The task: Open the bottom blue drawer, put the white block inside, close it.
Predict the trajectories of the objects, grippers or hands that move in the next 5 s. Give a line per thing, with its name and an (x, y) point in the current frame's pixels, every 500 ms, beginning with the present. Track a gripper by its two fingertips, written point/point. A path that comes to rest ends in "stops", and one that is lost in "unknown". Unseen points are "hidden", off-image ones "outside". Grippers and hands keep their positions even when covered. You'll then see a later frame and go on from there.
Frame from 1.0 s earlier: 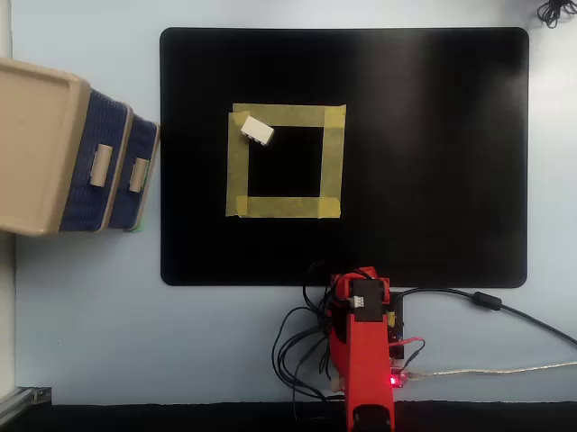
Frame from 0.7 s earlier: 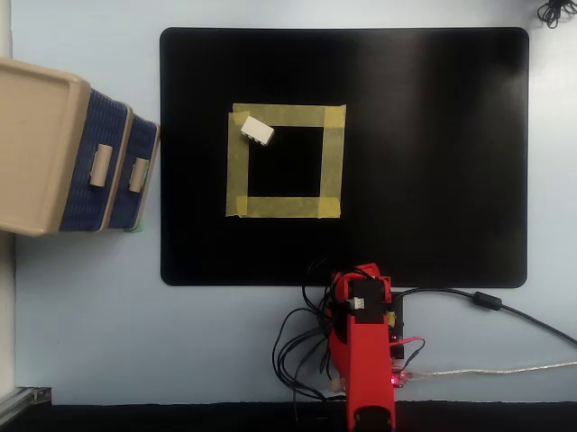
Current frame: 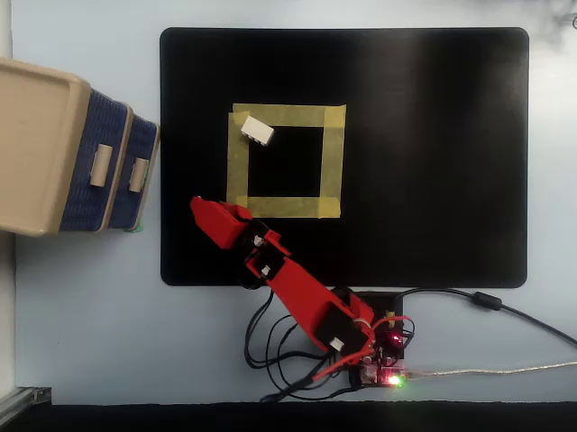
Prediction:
white block: (258, 131) (258, 131) (258, 131) (258, 131) (258, 131) (258, 131) hidden (258, 131) hidden hidden (186, 155)
blue drawer with beige handle: (97, 165) (97, 165) (97, 165) (113, 169) (152, 179) (160, 181) stops
red robot gripper: (192, 202)/(197, 198) (156, 183)/(168, 180) (133, 171)/(149, 169) (152, 175)/(166, 176) (206, 190)/(213, 191) (246, 175)/(278, 168) (240, 149)/(270, 130) (240, 139)/(266, 124) (247, 131)/(268, 121) (251, 126)/(272, 116) (203, 144)/(230, 138)

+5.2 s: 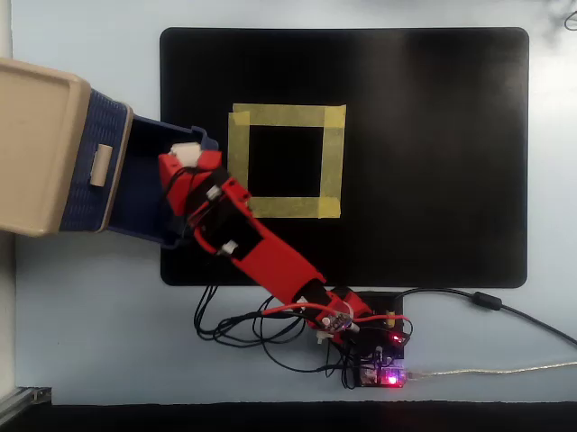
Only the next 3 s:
white block: (186, 155) (161, 177) (151, 171) (148, 169) hidden hidden hidden
blue drawer with beige handle: (160, 181) (160, 181) (160, 181) (158, 180) (118, 170) (97, 165) (97, 165)
red robot gripper: (170, 157)/(201, 155) (144, 175)/(177, 175) (156, 180)/(202, 181) (185, 181)/(231, 183) (153, 171)/(194, 176) (218, 180)/(256, 184) (319, 233)/(349, 231)

